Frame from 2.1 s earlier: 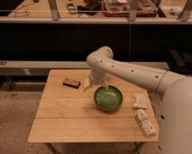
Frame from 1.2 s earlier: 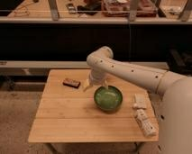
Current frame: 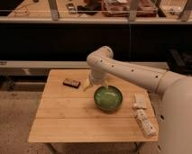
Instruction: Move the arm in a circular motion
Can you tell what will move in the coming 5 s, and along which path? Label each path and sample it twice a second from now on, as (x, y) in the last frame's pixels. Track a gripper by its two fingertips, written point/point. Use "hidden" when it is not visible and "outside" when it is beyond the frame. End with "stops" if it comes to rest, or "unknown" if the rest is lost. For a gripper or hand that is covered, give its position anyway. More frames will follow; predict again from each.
robot's right gripper: (103, 89)/(84, 91) (95, 78)/(75, 84) (85, 88)/(65, 98) (103, 106)/(82, 112) (131, 97)/(108, 96) (128, 75)/(108, 74) (106, 72)/(87, 75) (93, 81)/(75, 87) (100, 105)/(79, 115) (132, 117)/(107, 119) (151, 97)/(127, 93)

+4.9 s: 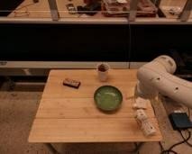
robot's right gripper: (151, 101)/(126, 98) (128, 78)/(109, 77) (95, 71)/(78, 74) (75, 80)/(58, 88) (93, 101)/(73, 111) (129, 110)/(106, 112) (151, 92)/(128, 88) (117, 72)/(98, 72) (84, 77)/(67, 82) (78, 86)/(61, 97) (112, 106)/(92, 115)

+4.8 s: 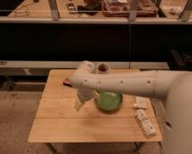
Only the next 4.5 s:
robot's right gripper: (93, 98)/(76, 109) (133, 111)/(110, 116) (148, 99)/(124, 97) (113, 74)/(94, 76) (87, 75)/(71, 82) (78, 87)/(61, 98) (107, 104)/(88, 113) (137, 101)/(115, 102) (133, 79)/(113, 78) (103, 71)/(85, 75)

